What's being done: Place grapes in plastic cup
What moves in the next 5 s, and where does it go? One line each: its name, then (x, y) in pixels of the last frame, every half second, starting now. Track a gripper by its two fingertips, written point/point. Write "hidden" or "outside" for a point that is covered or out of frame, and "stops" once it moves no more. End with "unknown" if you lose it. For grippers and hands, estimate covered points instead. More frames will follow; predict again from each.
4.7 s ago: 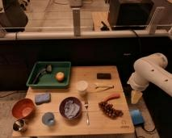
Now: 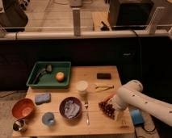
bunch of red grapes: (110, 110) (110, 110) (109, 111) (108, 112) (107, 113) (106, 114) (105, 115) (104, 115) (103, 116) (100, 117) (99, 117)
robot's right gripper: (115, 118)/(108, 99) (114, 117)/(108, 101) (113, 113)/(110, 106) (111, 109)/(111, 108) (111, 111)/(109, 106) (110, 111)/(108, 106) (109, 111)/(107, 105) (106, 113)/(103, 104) (104, 110)/(102, 106) (101, 111)/(99, 106) (97, 109)/(97, 107)

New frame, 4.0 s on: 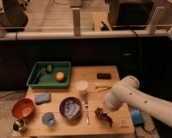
bunch of red grapes: (103, 116) (100, 117) (99, 117) (99, 115) (94, 112) (85, 108) (74, 107) (63, 110) (55, 113) (51, 115) (51, 116)
robot's right gripper: (104, 110)/(102, 106) (101, 111)/(99, 106) (97, 109)/(97, 107) (103, 108)/(103, 105) (94, 105)/(93, 102) (82, 101)/(81, 99) (71, 100)/(69, 98) (60, 103)/(58, 101) (51, 107)/(50, 105) (49, 108)/(47, 106) (47, 109)/(46, 107)

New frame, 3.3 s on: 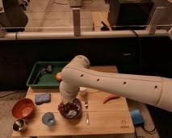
bunch of red grapes: (67, 108) (57, 112) (52, 115) (51, 116) (51, 116) (51, 116) (51, 116) (53, 115) (56, 115) (60, 122) (64, 128)
blue plastic cup: (49, 119) (49, 119) (49, 119) (49, 119) (49, 119) (49, 119) (50, 119) (51, 117) (53, 117) (55, 121) hidden
robot's right gripper: (63, 101)/(62, 99) (54, 106)/(53, 104) (49, 108)/(48, 106) (48, 109)/(46, 107) (47, 109)/(45, 108) (48, 109)/(47, 107) (49, 109)/(46, 106) (56, 112)/(46, 101) (61, 114)/(48, 100) (64, 113)/(51, 99) (63, 113)/(51, 99)

